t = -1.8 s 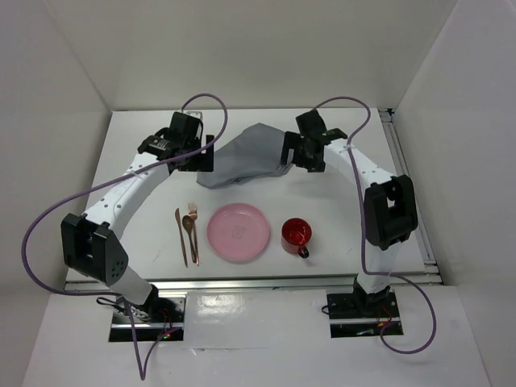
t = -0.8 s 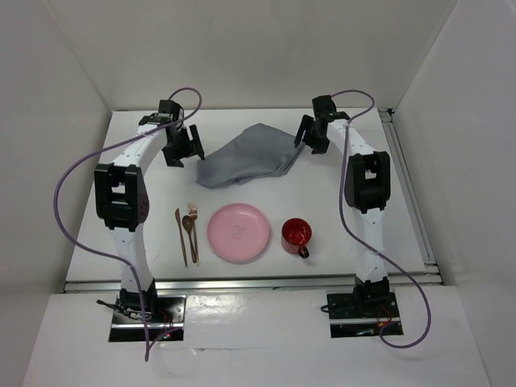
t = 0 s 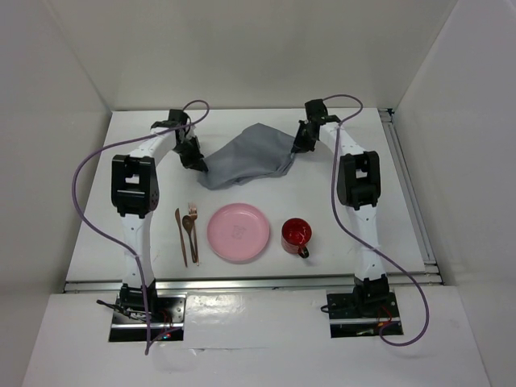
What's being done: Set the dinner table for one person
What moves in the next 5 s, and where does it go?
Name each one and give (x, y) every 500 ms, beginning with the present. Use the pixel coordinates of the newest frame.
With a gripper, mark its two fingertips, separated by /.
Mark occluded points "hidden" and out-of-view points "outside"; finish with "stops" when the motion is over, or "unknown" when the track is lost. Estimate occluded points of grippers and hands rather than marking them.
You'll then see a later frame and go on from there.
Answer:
grey cloth placemat: (248, 156) (244, 143) (243, 134) (243, 125) (243, 127) (259, 151) (268, 164) stops
robot's left gripper: (206, 170)/(206, 170) (203, 128)/(203, 128) (183, 94)/(183, 94) (189, 102)/(189, 102) (187, 109)/(187, 109) (202, 113)/(224, 110) (208, 151)/(208, 151) (210, 180)/(220, 176) (216, 172)/(228, 169) (217, 174)/(225, 172) (213, 168)/(225, 167)
robot's right gripper: (292, 152)/(292, 152) (296, 126)/(296, 126) (319, 86)/(319, 86) (319, 93)/(319, 93) (322, 95)/(322, 95) (314, 97)/(331, 104) (294, 156)/(310, 160) (284, 192)/(298, 202) (280, 186)/(288, 194) (283, 166)/(283, 166) (288, 169)/(294, 173)

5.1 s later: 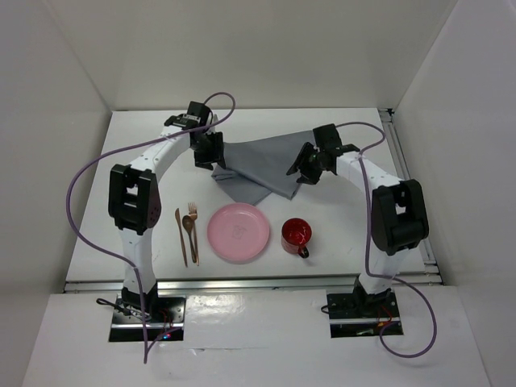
robot's left gripper: (213, 169)/(225, 167) (212, 169)/(225, 167) (212, 169)/(225, 167) (212, 169)/(225, 167) (212, 170)/(224, 169) (223, 172)/(224, 172) (245, 173)/(245, 173) (250, 164)/(264, 162) (243, 164)/(259, 164) (250, 164)/(263, 164) (254, 165)/(254, 165)
robot's right gripper: (288, 173)/(298, 180) (284, 195)/(292, 206) (281, 189)/(286, 199) (284, 193)/(284, 193) (283, 162)/(283, 162) (292, 125)/(292, 125) (292, 123)/(292, 123) (297, 116)/(297, 116) (300, 118)/(300, 118) (299, 124)/(299, 124) (300, 125)/(300, 125)

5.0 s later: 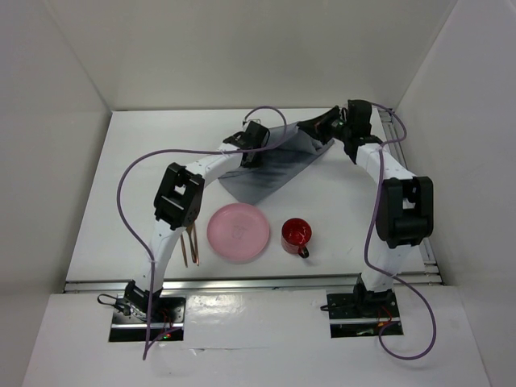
grey cloth placemat: (272, 161) (272, 156) (260, 141) (255, 135) (251, 131) (246, 112) (248, 120) (252, 142) (257, 163) (259, 170) (259, 171)
robot's left gripper: (254, 165)/(254, 165) (237, 152)/(237, 152) (189, 111)/(189, 111) (171, 98)/(171, 98) (171, 87)/(171, 87) (179, 76)/(179, 76) (174, 139)/(184, 128) (187, 147)/(187, 147) (204, 180)/(204, 180) (200, 194)/(200, 194) (199, 194)/(199, 194)
robot's right gripper: (300, 125)/(300, 125) (311, 119)/(311, 119) (329, 97)/(329, 97) (339, 86)/(339, 86) (330, 77)/(330, 77) (320, 70)/(320, 70) (323, 123)/(327, 133) (333, 166)/(334, 168) (308, 182)/(308, 182) (313, 200)/(313, 200) (313, 200)/(313, 200)

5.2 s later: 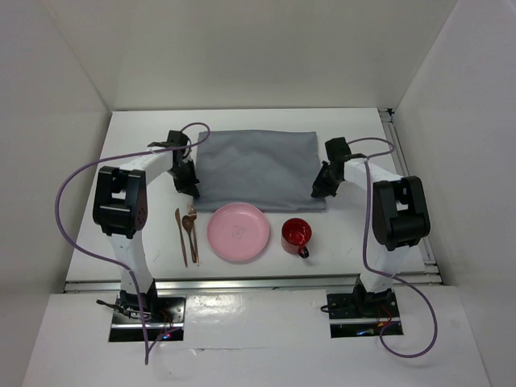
red mug: (296, 236) (296, 236) (296, 236) (296, 236) (298, 203) (306, 135) (304, 135) stops
pink plate: (238, 232) (238, 232) (238, 232) (238, 232) (238, 232) (238, 232) (238, 232) (238, 232) (238, 232) (239, 232) (248, 210)
robot's left gripper: (197, 195)/(197, 195) (193, 174)/(201, 172) (190, 242)/(209, 237) (191, 232)/(209, 227) (193, 219)/(212, 214) (192, 218)/(210, 213) (192, 220)/(210, 215) (190, 235)/(213, 230) (199, 245)/(218, 240) (211, 244)/(215, 243) (214, 212)/(214, 212)
robot's right gripper: (313, 195)/(314, 195) (299, 162)/(317, 170) (304, 218)/(323, 226) (305, 236)/(310, 237) (313, 221)/(313, 221) (318, 138)/(319, 138) (316, 138)/(316, 138) (312, 141)/(314, 142) (304, 124)/(322, 134) (321, 125)/(340, 136) (338, 132)/(357, 144)

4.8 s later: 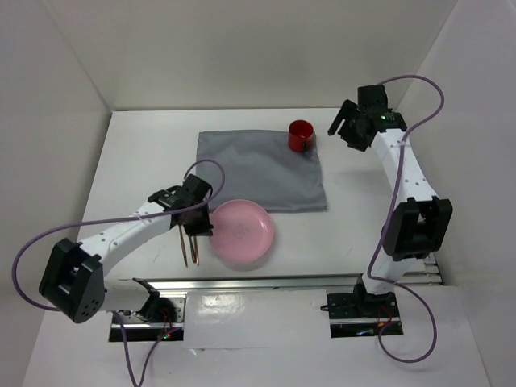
pink plate: (241, 231) (264, 165) (257, 168) (256, 171) stops
brown wooden spoon: (189, 237) (189, 237) (189, 237) (189, 237) (189, 237) (189, 237) (190, 236) (215, 203) (261, 181) (298, 174) (298, 181)
robot's left gripper: (211, 233)/(211, 233) (233, 169)/(233, 169) (230, 171)/(230, 171) (219, 176)/(239, 170) (185, 217)/(193, 214) (183, 240)/(190, 237) (187, 240)/(191, 238) (192, 211)/(194, 211) (275, 183)/(277, 182) (298, 177)/(300, 176) (296, 182)/(303, 181)
robot's right gripper: (331, 133)/(349, 144) (343, 146)/(362, 157) (345, 153)/(365, 164) (344, 153)/(365, 165) (338, 162)/(358, 173) (327, 164)/(348, 173) (326, 165)/(347, 174) (327, 165)/(348, 174) (342, 170)/(363, 182) (349, 177)/(370, 190) (350, 179)/(371, 192)

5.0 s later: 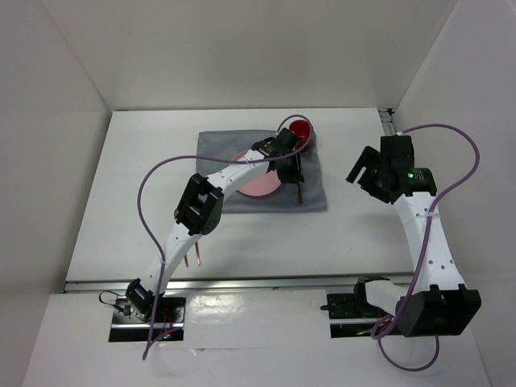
copper fork: (194, 232) (194, 232) (194, 232) (193, 229) (190, 225) (206, 191) (214, 176) stops
copper knife: (181, 237) (181, 237) (181, 237) (181, 237) (181, 237) (181, 237) (181, 237) (181, 237) (181, 237) (181, 236) (243, 197)
robot's left gripper: (296, 182)/(303, 181) (294, 181)/(300, 181) (192, 217)/(204, 214) (190, 230)/(202, 227) (190, 228)/(191, 228) (205, 178)/(206, 178) (210, 172)/(214, 171) (190, 176)/(206, 173) (171, 245)/(185, 239) (182, 239)/(182, 239) (235, 203)/(235, 203)
robot's right gripper: (350, 179)/(371, 192) (350, 181)/(371, 194) (346, 180)/(367, 192) (344, 180)/(365, 193) (343, 179)/(364, 192) stops

